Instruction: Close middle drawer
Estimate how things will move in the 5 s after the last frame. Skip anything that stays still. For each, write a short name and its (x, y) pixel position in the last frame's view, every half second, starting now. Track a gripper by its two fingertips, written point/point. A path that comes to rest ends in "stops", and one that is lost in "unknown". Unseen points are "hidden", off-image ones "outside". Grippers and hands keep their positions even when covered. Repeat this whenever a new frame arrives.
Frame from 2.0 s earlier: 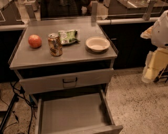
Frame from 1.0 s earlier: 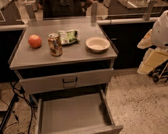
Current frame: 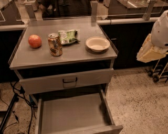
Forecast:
robot gripper: (137, 57)/(138, 60) (135, 72)/(136, 74) (130, 96)/(131, 99) (125, 109)/(125, 112) (119, 119)/(120, 122) (113, 130)/(115, 132) outside outside outside outside outside

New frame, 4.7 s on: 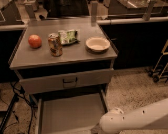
grey drawer with black handle: (74, 115) (74, 115) (74, 115) (74, 112) (73, 111) (73, 110) (73, 108) stops
robot gripper: outside outside outside outside outside (91, 130)/(92, 130) (88, 122)/(90, 123) (86, 115)/(88, 115) (92, 121)/(94, 122) (98, 128)/(99, 128) (94, 129)/(96, 130)

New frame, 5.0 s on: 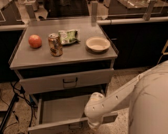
grey drawer with black handle: (73, 107) (73, 105) (72, 102) (72, 101) (71, 99) (71, 97) (71, 96) (71, 94) (71, 92) stops
robot gripper: (94, 129)/(96, 130) (89, 124)/(91, 125) (85, 119)/(87, 120) (85, 116)/(86, 117) (86, 114)/(88, 115) (88, 112)/(90, 113) (89, 110)/(91, 111) (88, 107)/(90, 108) (88, 103)/(90, 104) (90, 106)/(92, 106) (93, 108)/(94, 108)

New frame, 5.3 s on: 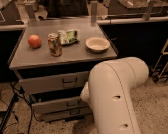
robot gripper: (94, 109)/(96, 110) (93, 106)/(95, 107) (92, 103)/(93, 104) (92, 101)/(93, 102) (94, 100)/(96, 100) (97, 100)/(99, 101) (101, 100)/(103, 101) (105, 102)/(107, 103) (110, 104)/(112, 105) (115, 107)/(117, 108) (124, 112)/(126, 112)

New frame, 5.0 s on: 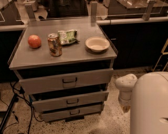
robot gripper: (124, 112)/(126, 112) (128, 116)/(130, 116) (127, 117)/(129, 117) (124, 120)/(126, 121) (121, 120)/(123, 121) (119, 119)/(121, 120) (113, 113)/(115, 115) (112, 112)/(114, 113) (112, 108)/(114, 110) (113, 106)/(114, 108) (112, 103)/(113, 105)

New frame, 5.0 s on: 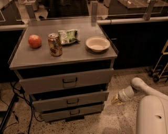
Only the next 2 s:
robot gripper: (112, 103)/(113, 105) (109, 100)/(110, 101) (107, 98)/(109, 100) stops

